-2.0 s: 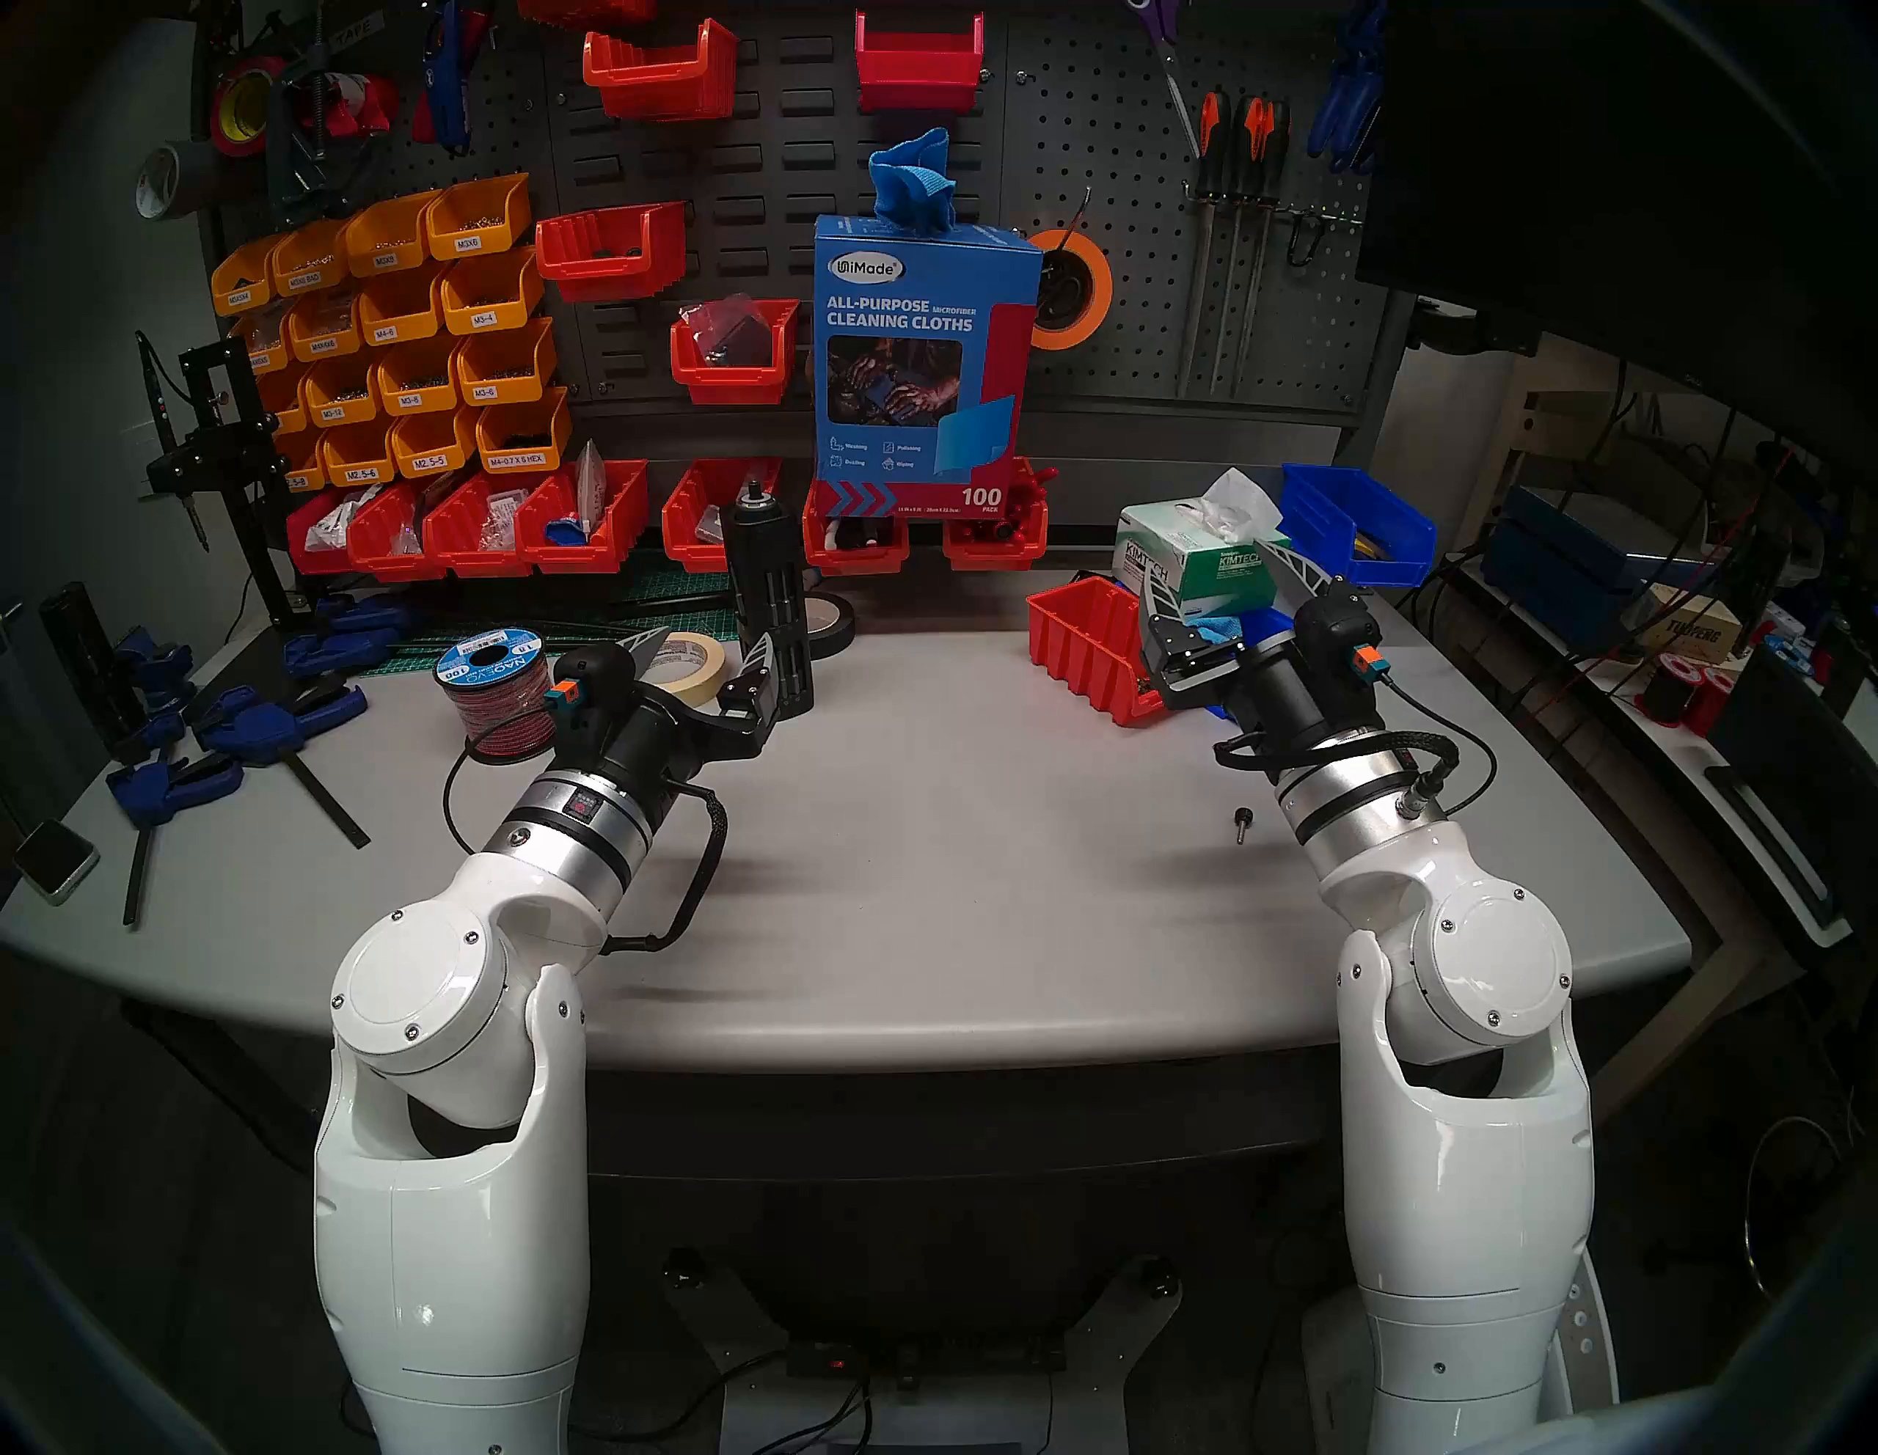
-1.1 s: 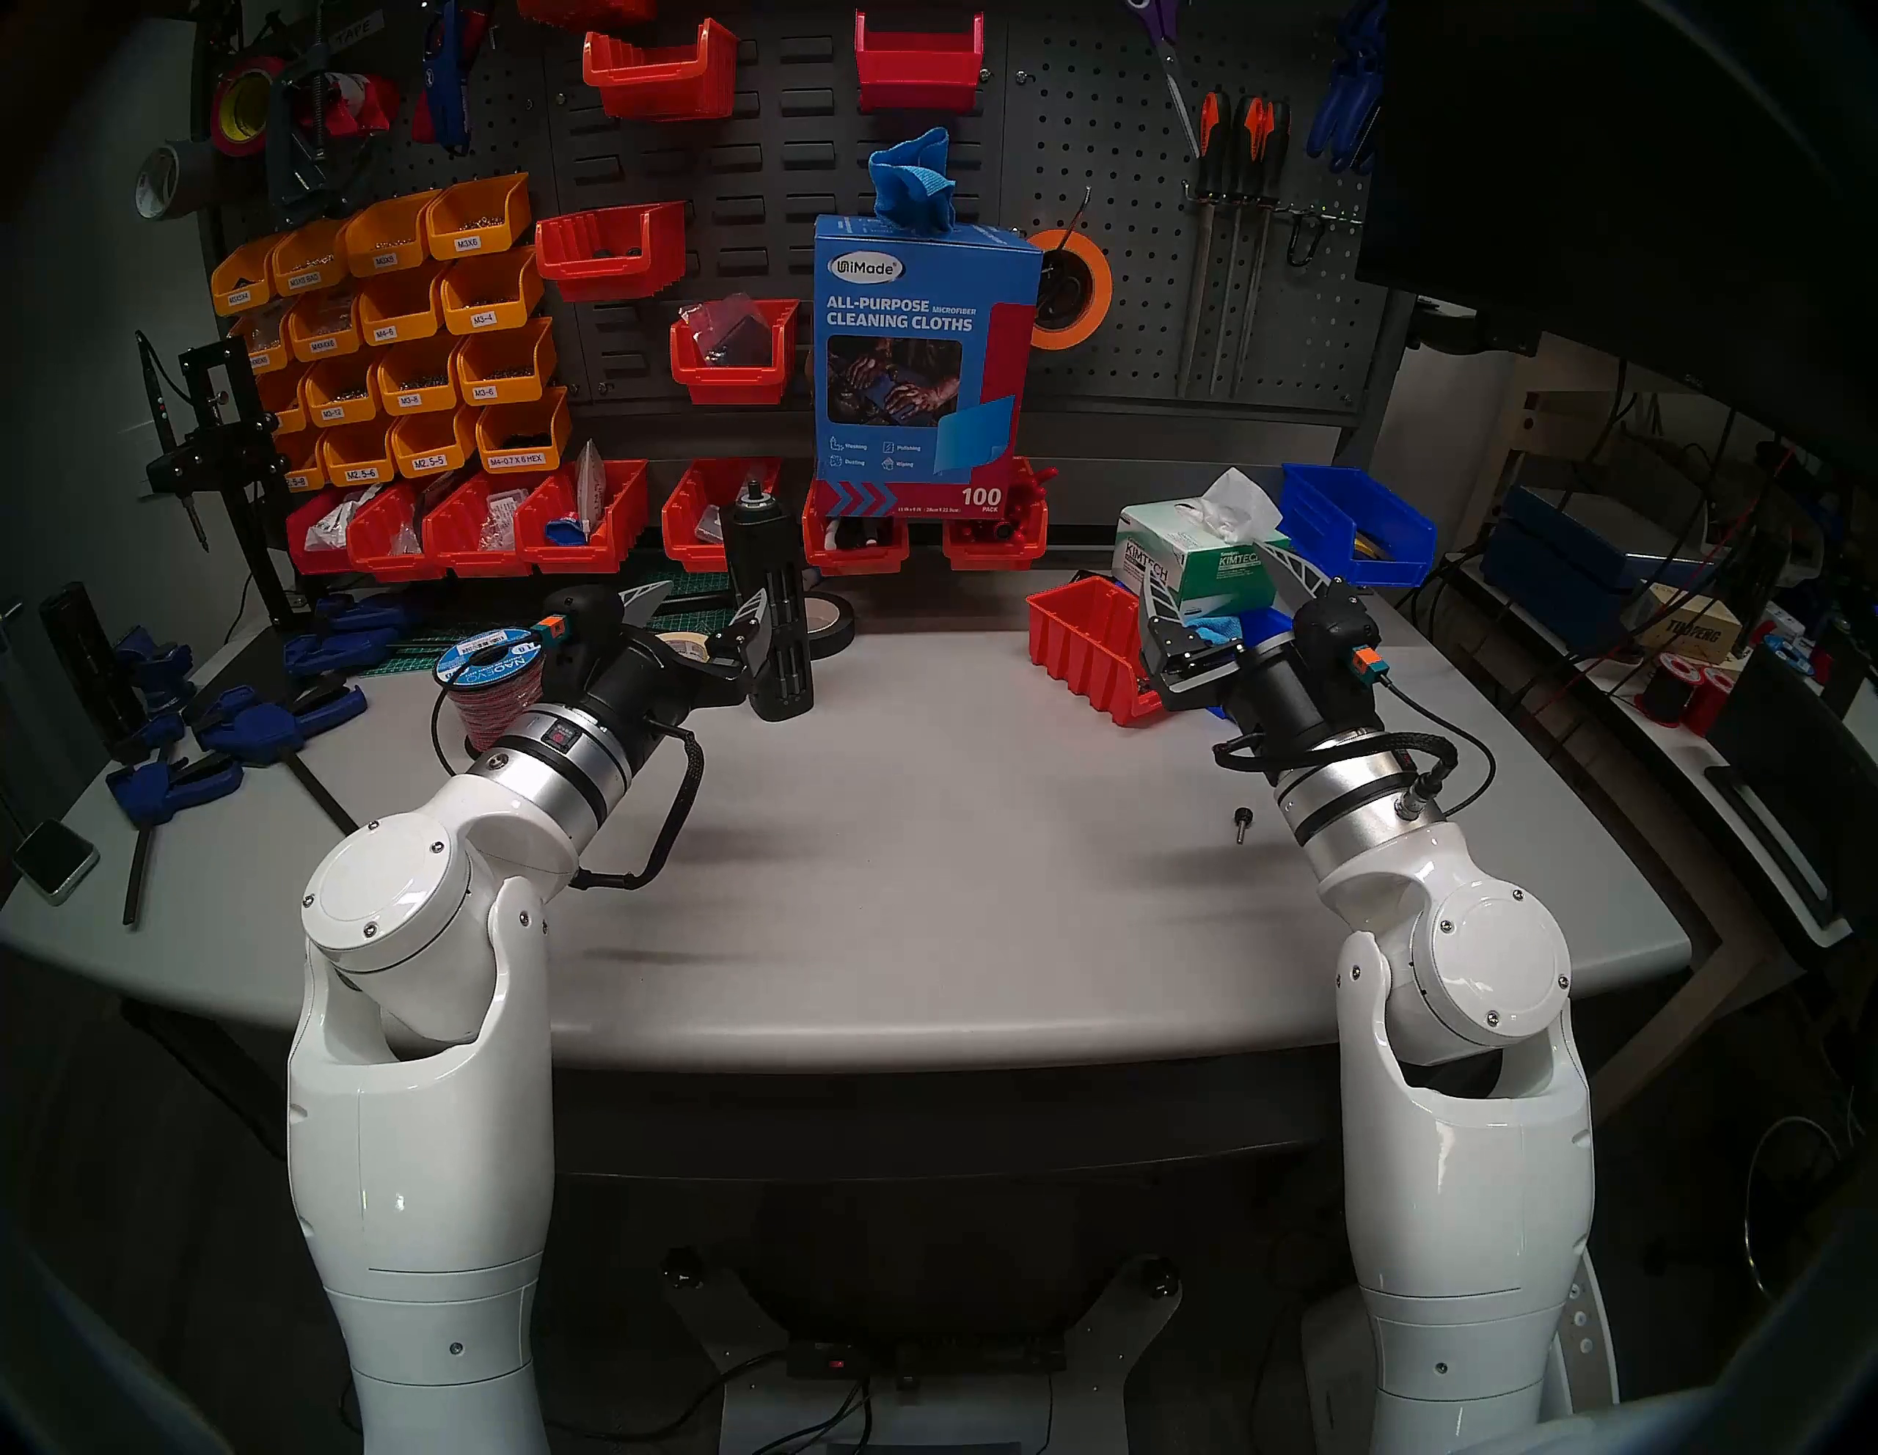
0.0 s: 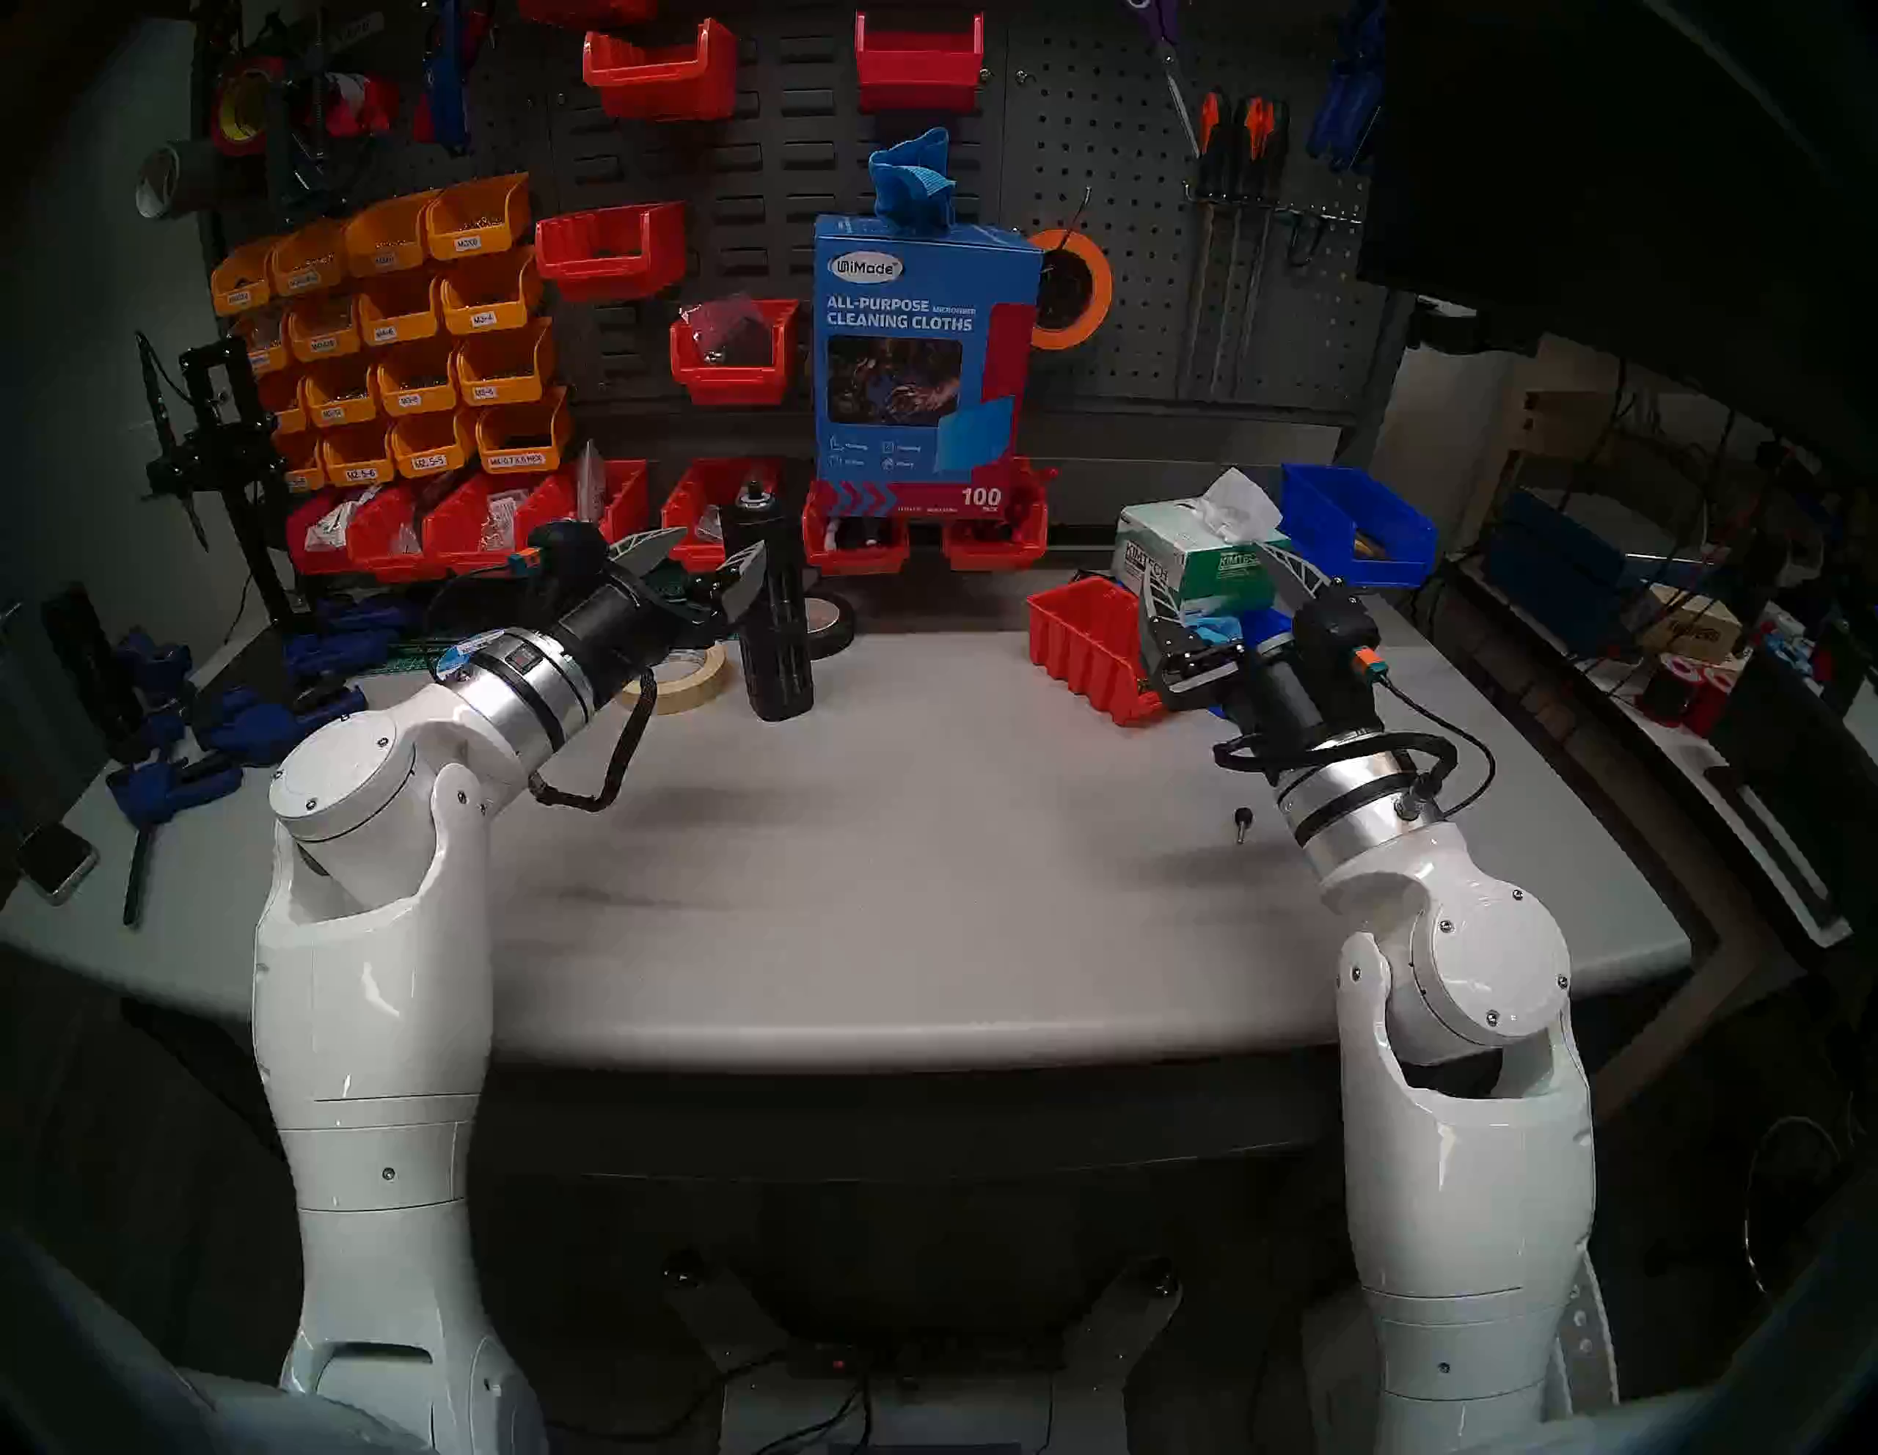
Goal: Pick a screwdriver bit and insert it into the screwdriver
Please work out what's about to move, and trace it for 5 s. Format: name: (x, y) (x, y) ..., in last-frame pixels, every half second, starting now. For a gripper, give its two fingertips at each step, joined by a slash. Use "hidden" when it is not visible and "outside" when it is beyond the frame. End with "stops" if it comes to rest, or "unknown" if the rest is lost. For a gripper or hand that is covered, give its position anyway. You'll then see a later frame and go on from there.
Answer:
robot's left gripper: (653, 551)/(731, 568) (653, 549)/(720, 562) (665, 538)/(726, 554) (687, 538)/(743, 555) (683, 524)/(737, 542) (690, 542)/(737, 559) (691, 518)/(735, 537) (711, 523)/(751, 542) (724, 520)/(763, 540) (721, 519)/(758, 538) (733, 528)/(754, 538)

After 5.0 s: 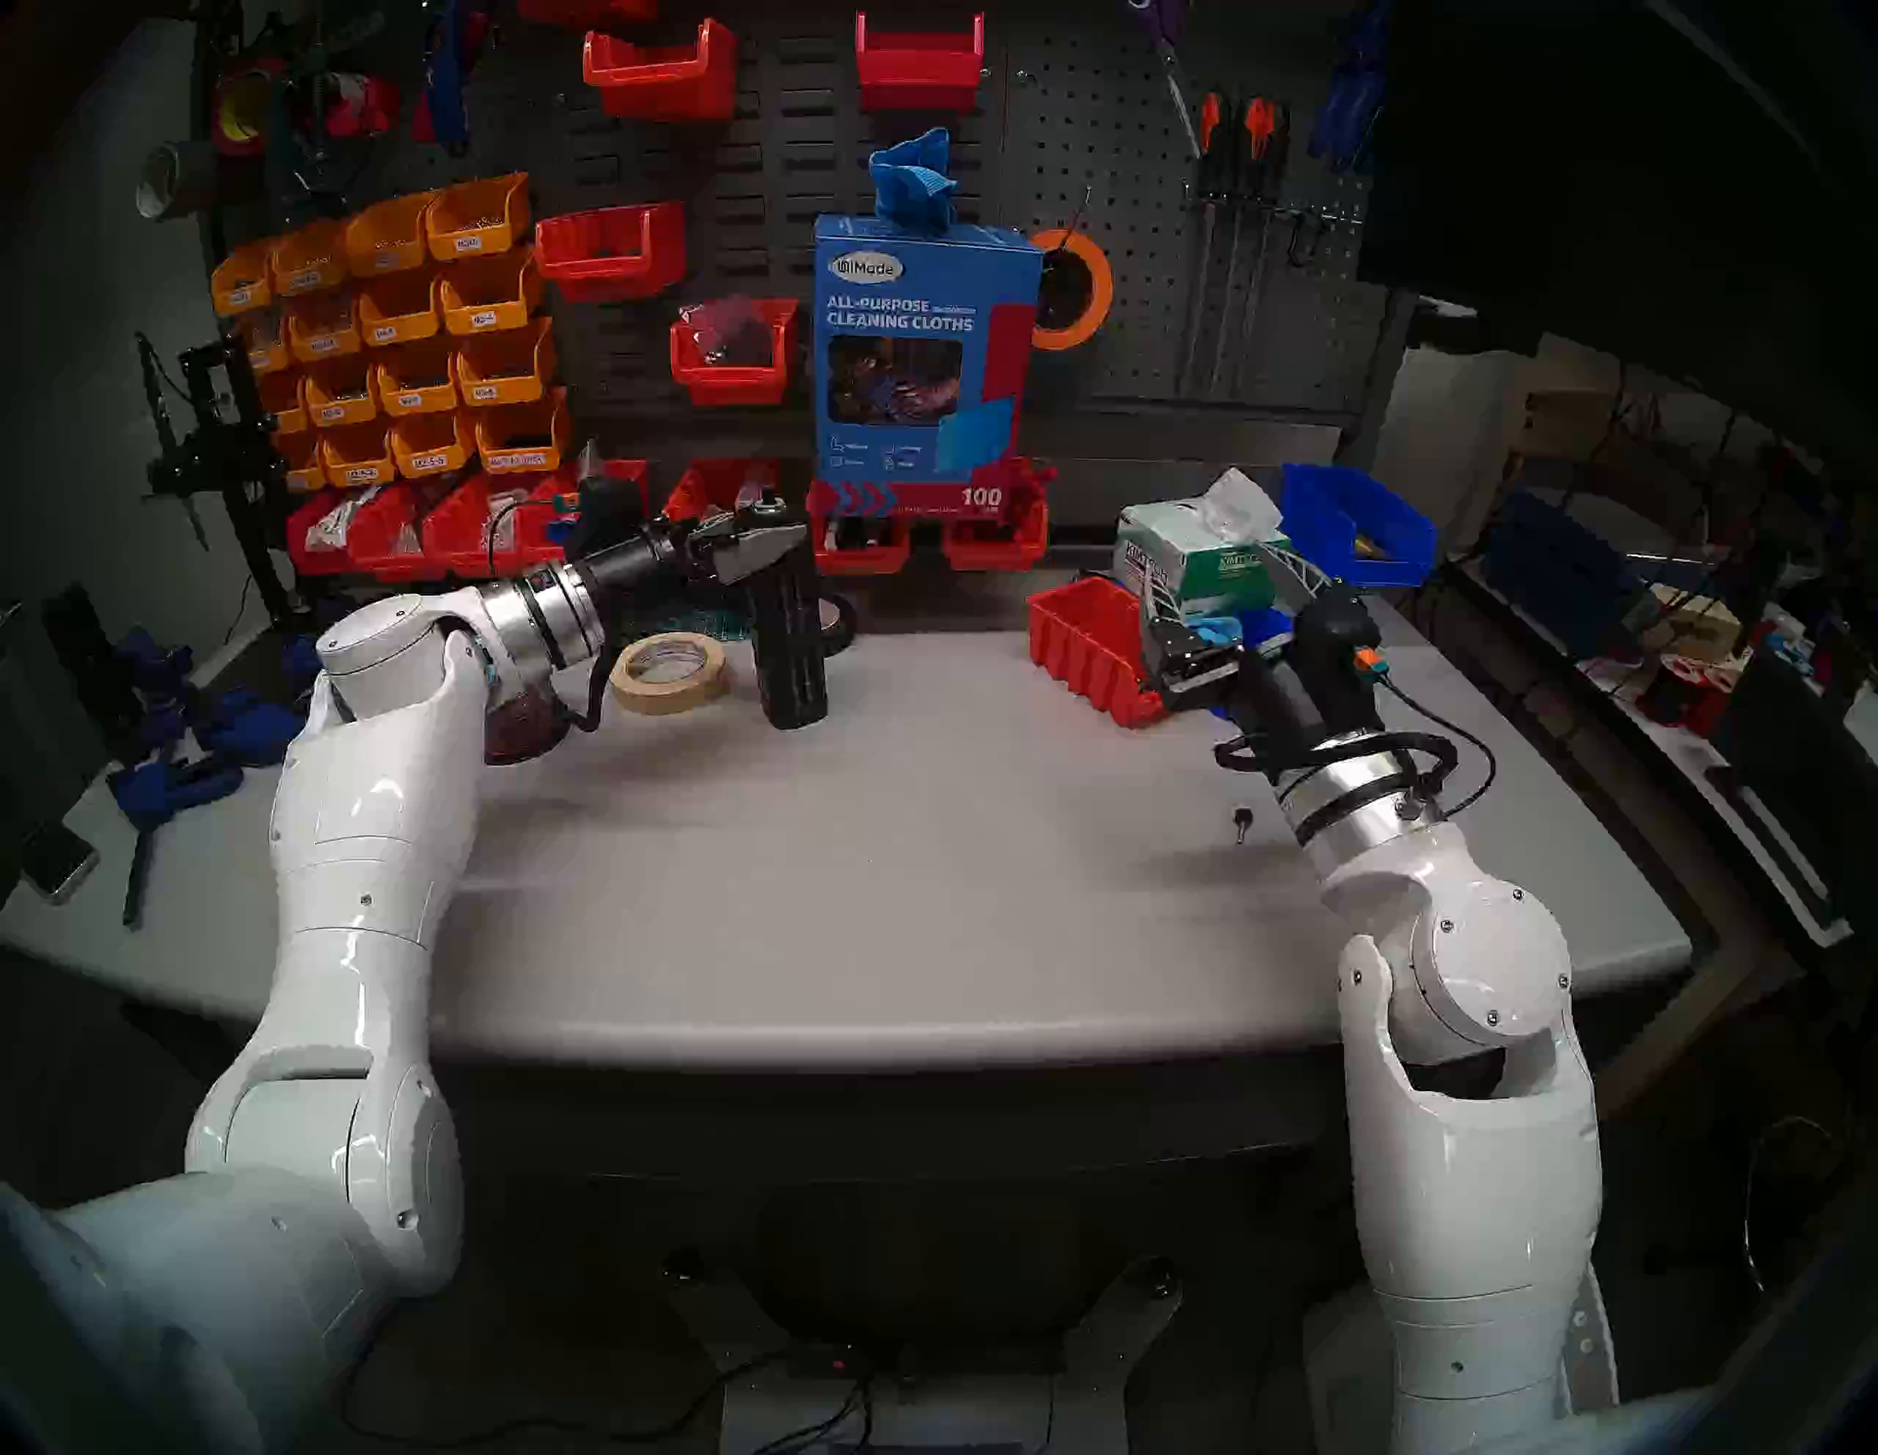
black cylindrical electric screwdriver: (780, 613) (799, 628) (823, 645) (848, 661) (858, 664) (867, 669) (880, 679) (886, 688) (892, 698) stops
robot's left gripper: (733, 528)/(754, 538) (751, 537)/(772, 546) (778, 556)/(798, 565) (797, 571)/(818, 583) (813, 576)/(836, 595) (823, 580)/(848, 599) (829, 587)/(853, 606) (833, 595)/(857, 613) (840, 602)/(864, 620) stops
robot's right gripper: (1281, 589)/(1178, 613) (1281, 589)/(1178, 613) (1281, 589)/(1178, 613) (1281, 589)/(1178, 613) (1249, 605)/(1143, 633) (1144, 652)/(1041, 686) (1068, 691)/(967, 739) (1009, 713)/(956, 741) (984, 717)/(944, 739) (975, 718)/(940, 737) (967, 719)/(938, 734)

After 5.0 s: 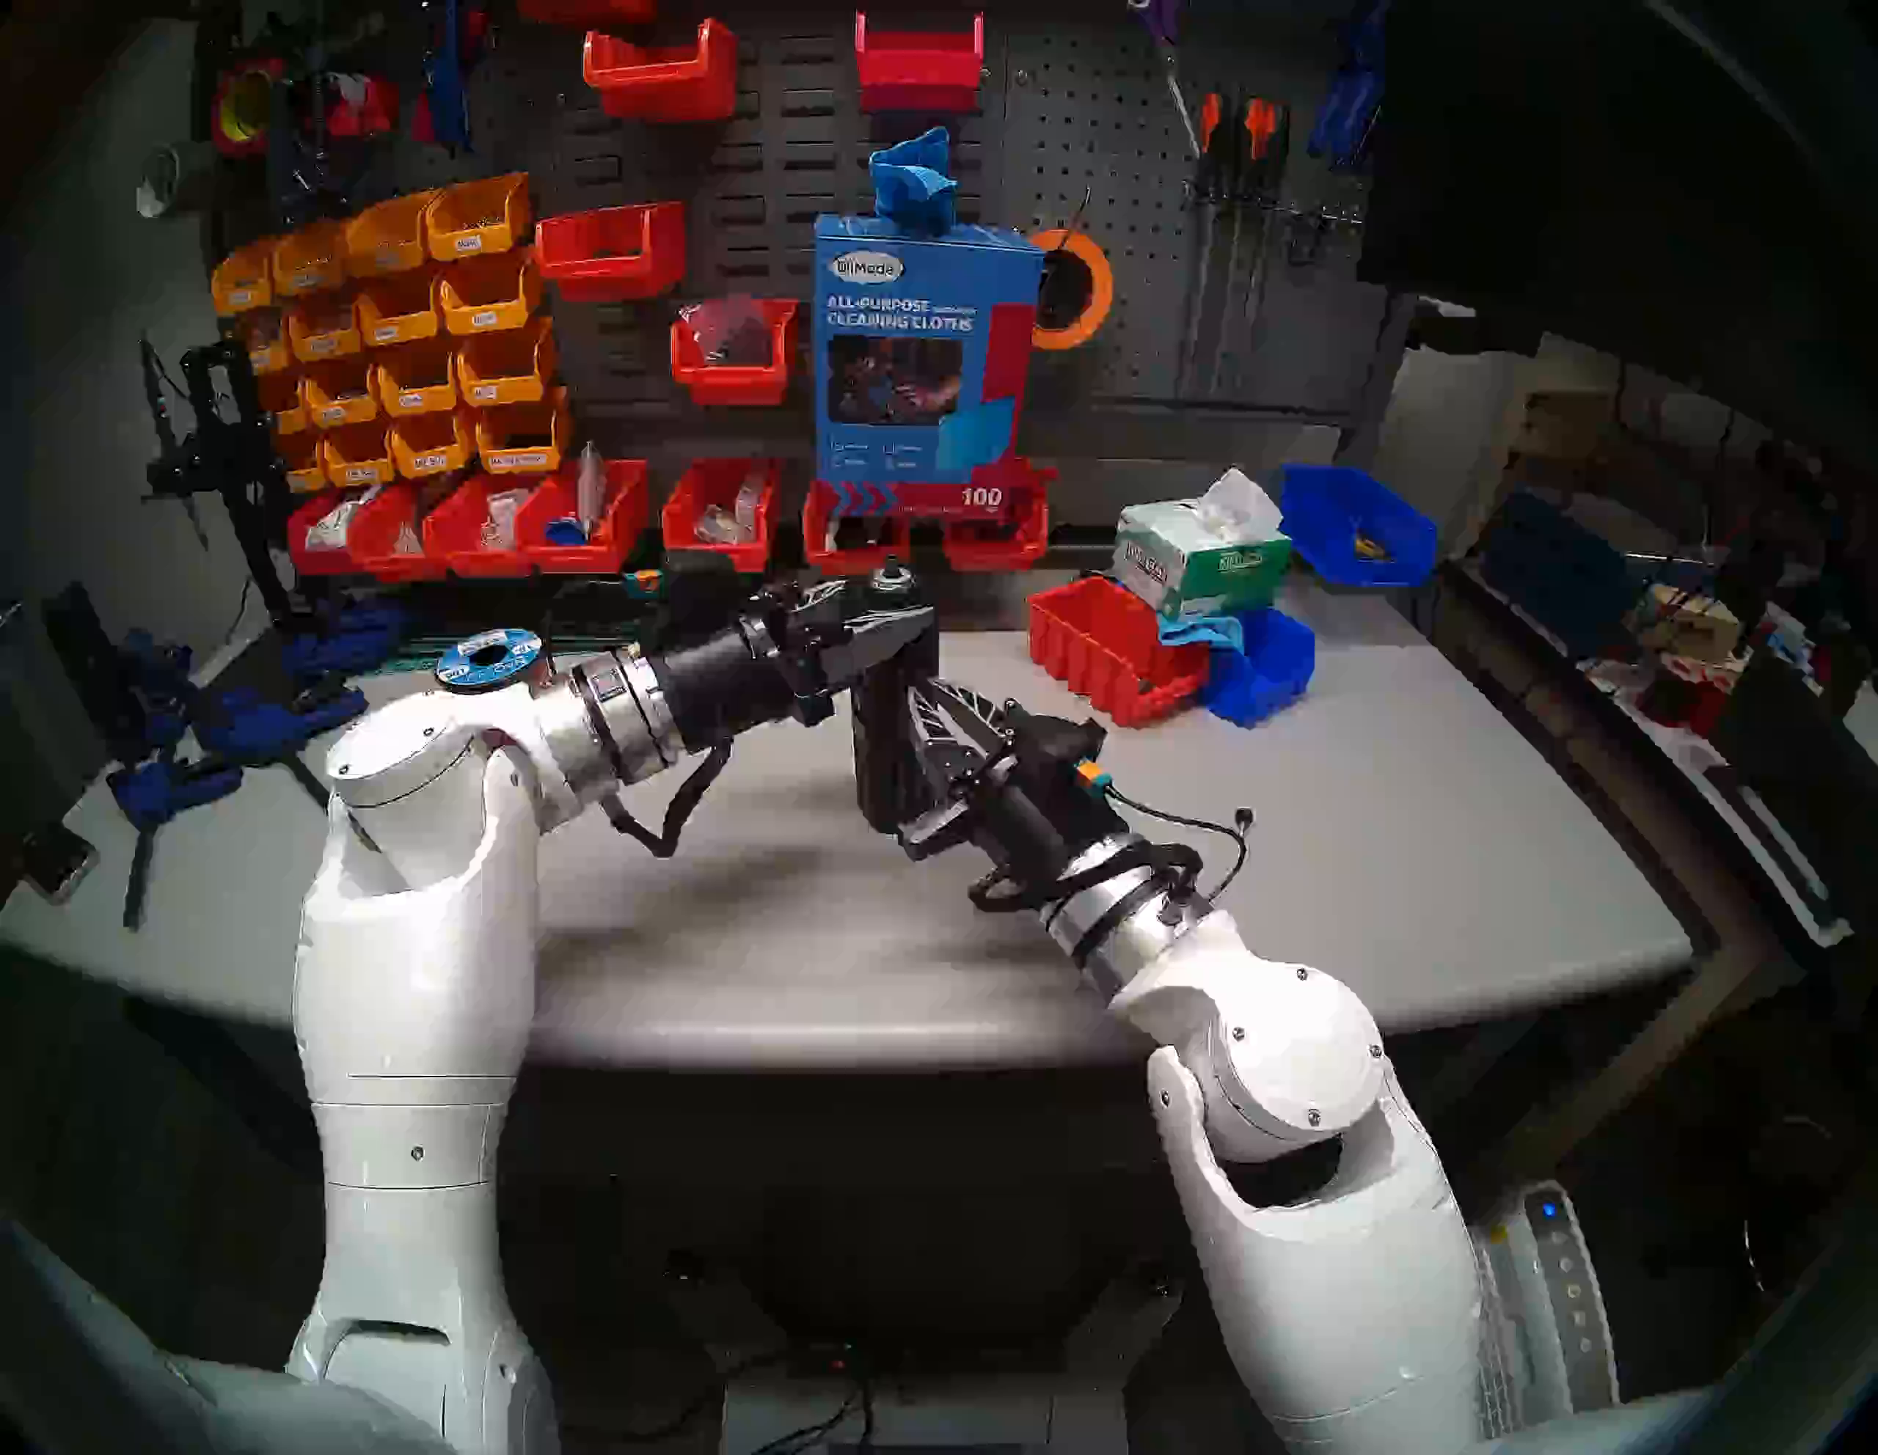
black cylindrical electric screwdriver: (895, 704) (888, 703) (884, 701) (891, 702) (902, 704) (906, 704) (910, 704) (924, 716) (939, 727) stops
small dark screwdriver bit: hidden hidden hidden hidden (934, 696) (954, 685) (974, 675) (983, 615) (992, 554) (959, 525) (965, 537)
robot's left gripper: (842, 606)/(866, 625) (837, 606)/(860, 625) (834, 605)/(857, 623) (841, 606)/(865, 625) (849, 609)/(873, 628) (850, 607)/(873, 627) (858, 610)/(880, 630) (876, 619)/(899, 640) (889, 630)/(911, 653) stops
robot's right gripper: (967, 719)/(938, 734) (958, 718)/(930, 733) (949, 720)/(933, 729) (952, 723)/(950, 725) (975, 723)/(972, 725) (990, 736)/(988, 737) (1027, 702)/(1024, 703) (1050, 650)/(1048, 652) (1058, 584)/(1056, 585) (1028, 550)/(1026, 552) (1034, 560)/(1032, 562)

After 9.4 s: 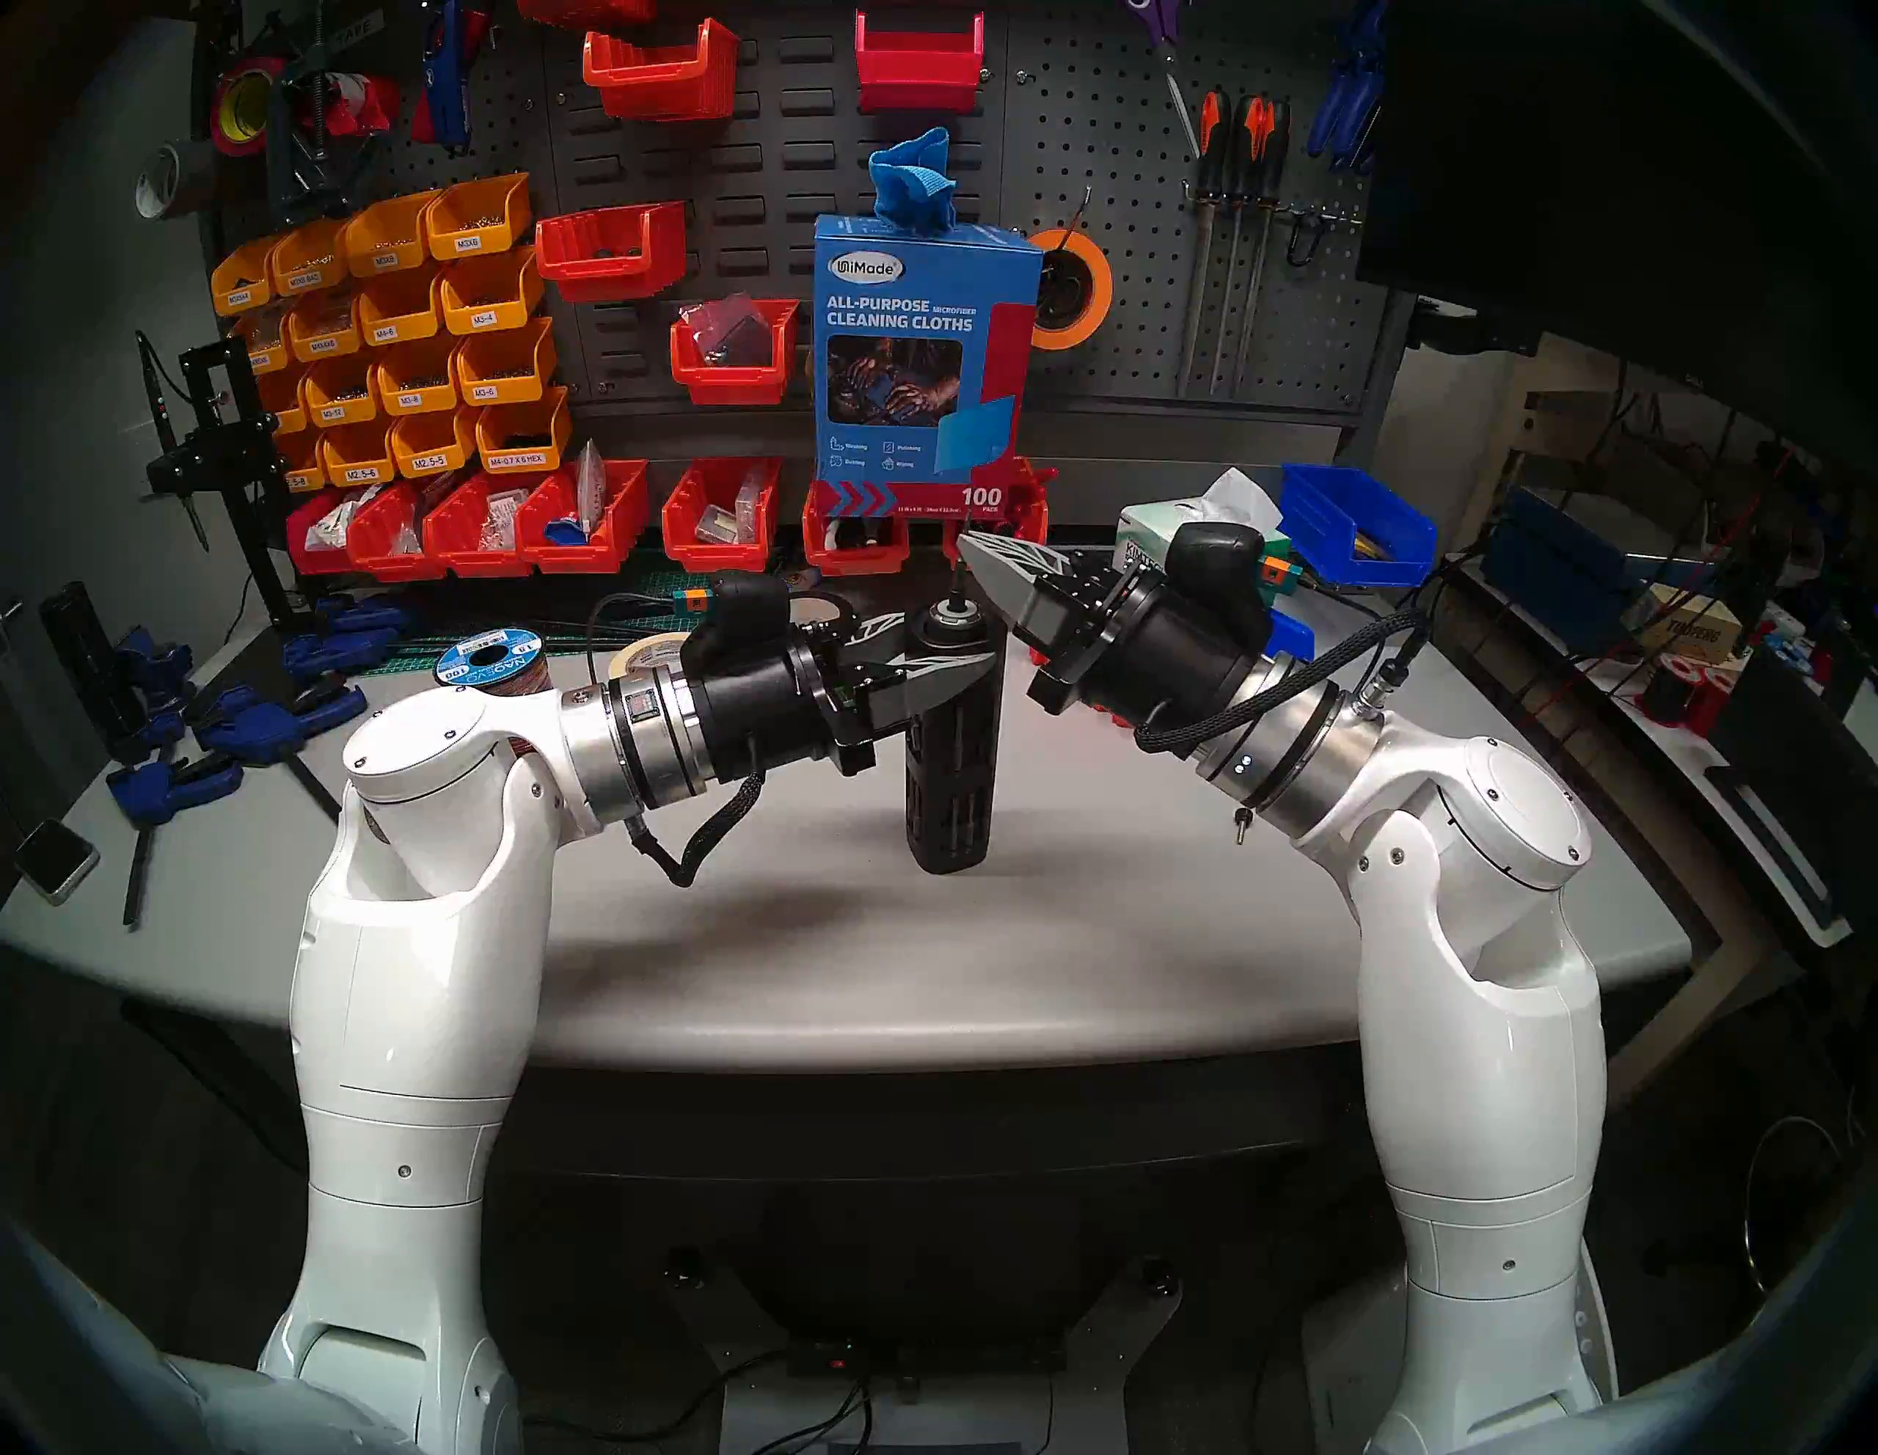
robot's right gripper: (1025, 579)/(1024, 580) (1031, 594)/(1029, 595) (1043, 593)/(1042, 594) (1043, 570)/(1042, 572) (1068, 567)/(1067, 569) (1055, 563)/(1054, 564) (1059, 527)/(1058, 528) (1068, 531)/(1068, 532) (1067, 558)/(1067, 560) (1063, 578)/(1063, 580) (1067, 574)/(1067, 575)

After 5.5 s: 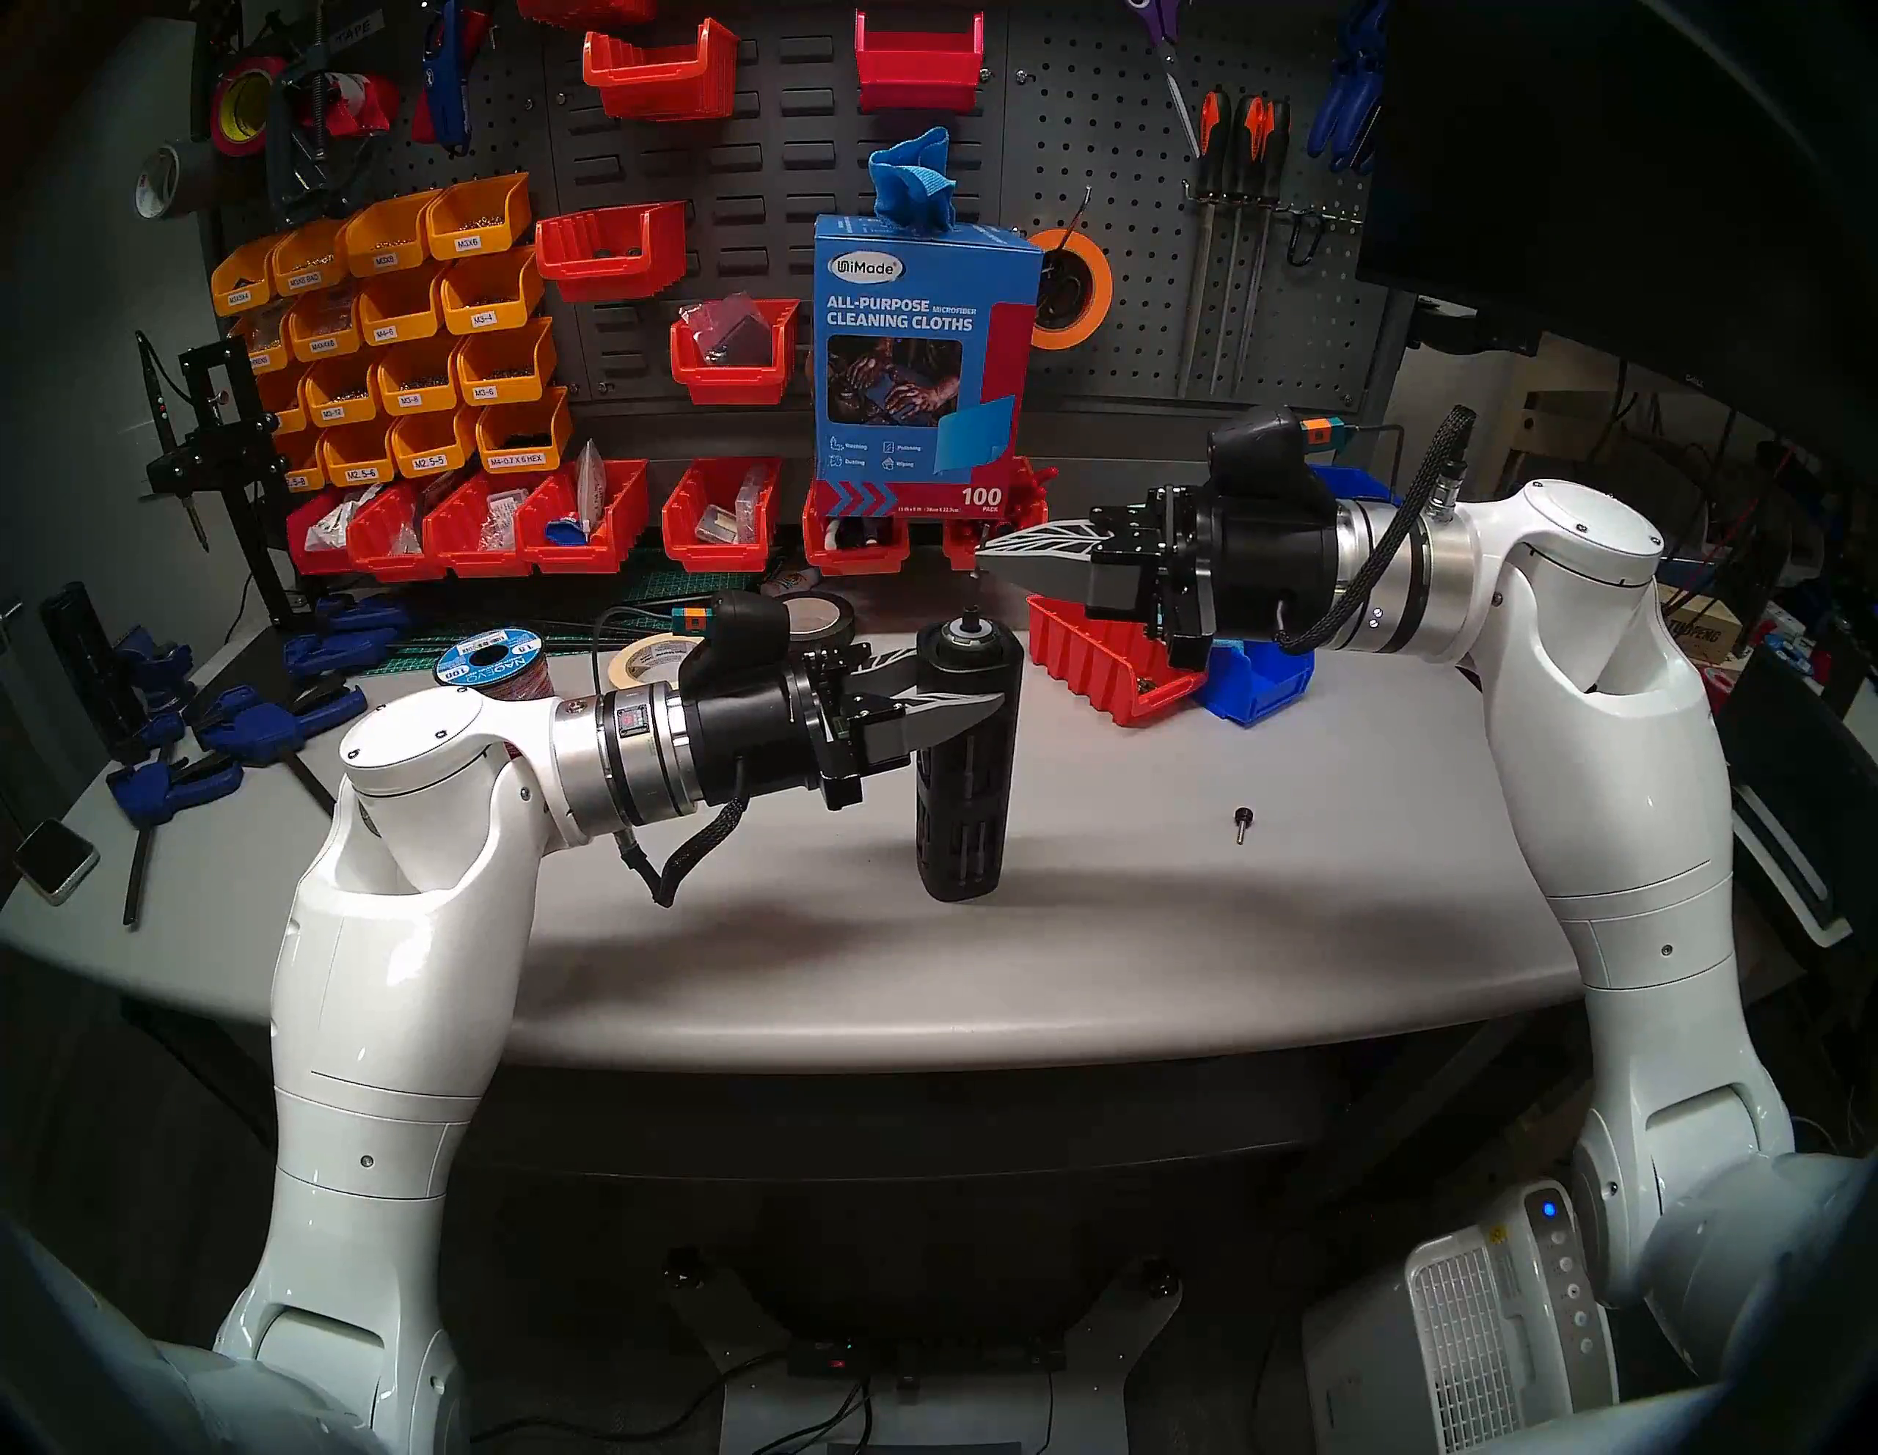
robot's left gripper: (908, 679)/(924, 706) (907, 682)/(923, 709) (907, 682)/(923, 709) (907, 682)/(923, 709) (907, 682)/(923, 709) (907, 678)/(923, 704) (910, 675)/(929, 701) (912, 673)/(934, 697) (913, 667)/(940, 689) (907, 651)/(939, 671) (905, 652)/(938, 670)

